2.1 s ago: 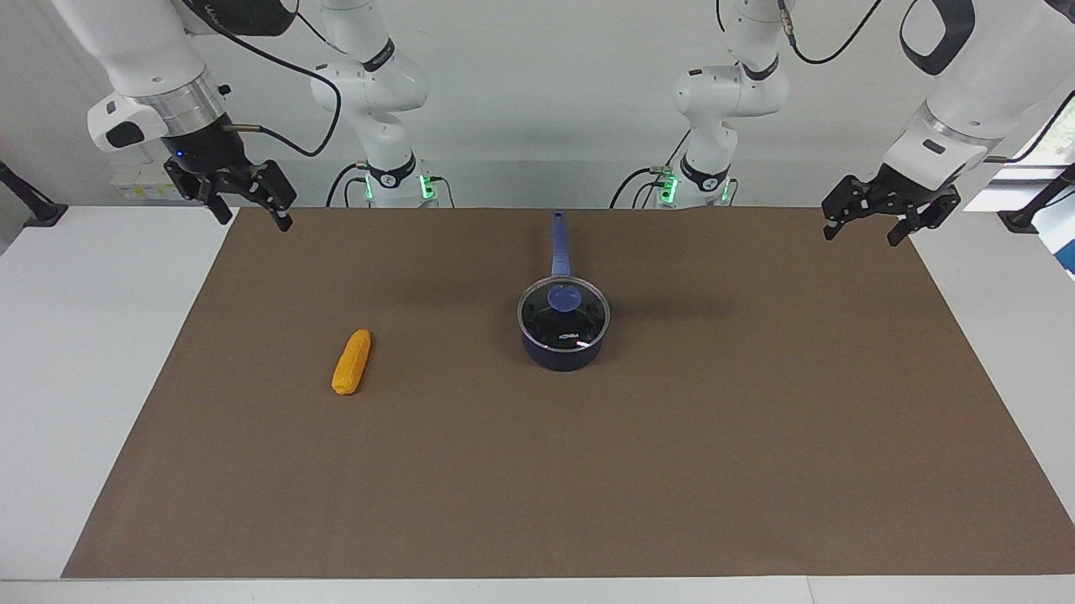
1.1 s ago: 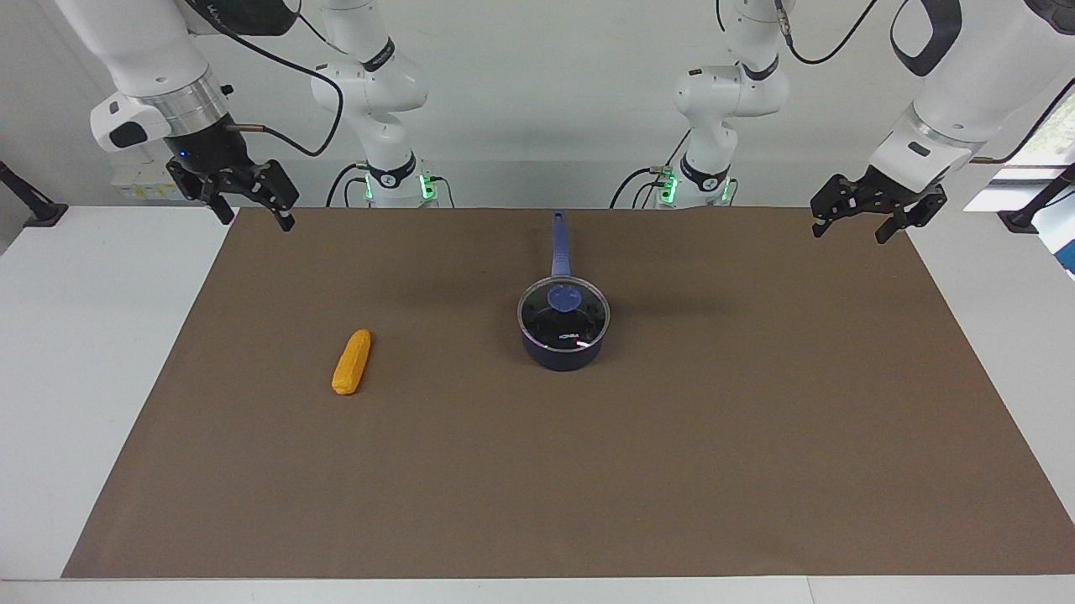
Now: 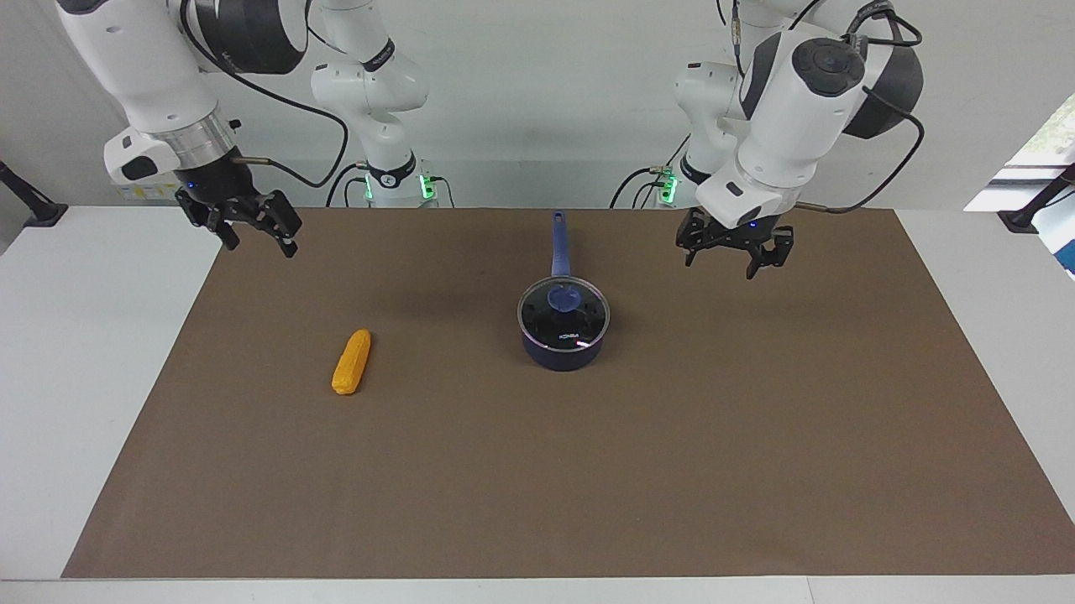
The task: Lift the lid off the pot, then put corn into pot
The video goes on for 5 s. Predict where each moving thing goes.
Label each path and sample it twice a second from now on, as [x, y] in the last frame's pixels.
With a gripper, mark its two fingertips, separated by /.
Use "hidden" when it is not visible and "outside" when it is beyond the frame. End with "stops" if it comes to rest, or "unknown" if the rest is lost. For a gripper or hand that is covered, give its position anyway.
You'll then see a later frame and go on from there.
yellow corn cob: [351, 362] [351, 362] [351, 362] [351, 362] [351, 362] [351, 362] [377, 354] [412, 343] [499, 313] [549, 306] [566, 319]
glass lid with blue knob: [563, 312] [563, 312] [563, 312] [563, 312] [563, 312] [564, 312] [605, 315] [660, 320] [731, 331] [771, 324] [766, 320]
robot's left gripper: [691, 263]/[748, 274] [627, 281]/[681, 290] [566, 302]/[616, 307] [538, 300]/[587, 303] [541, 304]/[588, 306] [549, 308]/[582, 308] [559, 301]/[594, 301] [643, 310]/[678, 306] [725, 328]/[759, 325] [764, 318]/[796, 316] [759, 318]/[788, 316]
robot's right gripper: [236, 247]/[289, 254] [264, 295]/[314, 303] [316, 330]/[363, 335] [323, 353]/[368, 358] [325, 363]/[369, 367] [337, 368]/[357, 370] [340, 367]/[357, 368] [398, 348]/[417, 349] [493, 319]/[512, 320] [541, 310]/[560, 312] [558, 323]/[576, 325]

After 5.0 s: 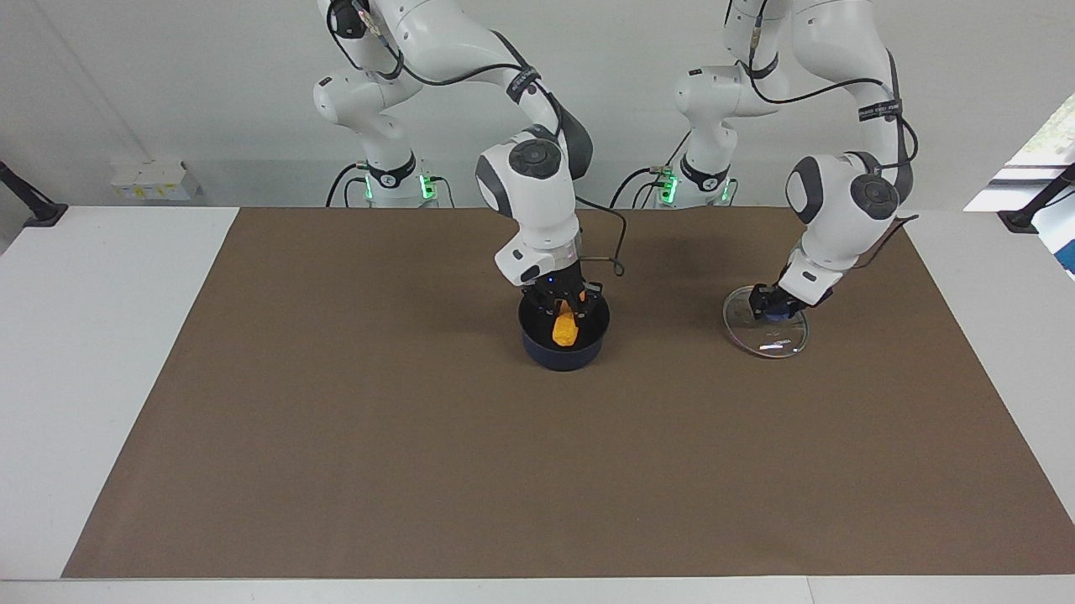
robot's left gripper: [760, 318]/[788, 316] [767, 319]/[810, 318] [797, 302]/[847, 302] [820, 261]/[876, 263] [832, 236]/[891, 240] stops
robot's right gripper: [559, 322]/[576, 324] [553, 329]/[571, 332] [540, 325]/[585, 330] [538, 316]/[586, 320] [454, 291]/[503, 299] [333, 246]/[381, 253] [257, 214]/[312, 220] [221, 205]/[279, 215] [215, 203]/[273, 213] [212, 198]/[270, 208] [223, 199]/[282, 207]

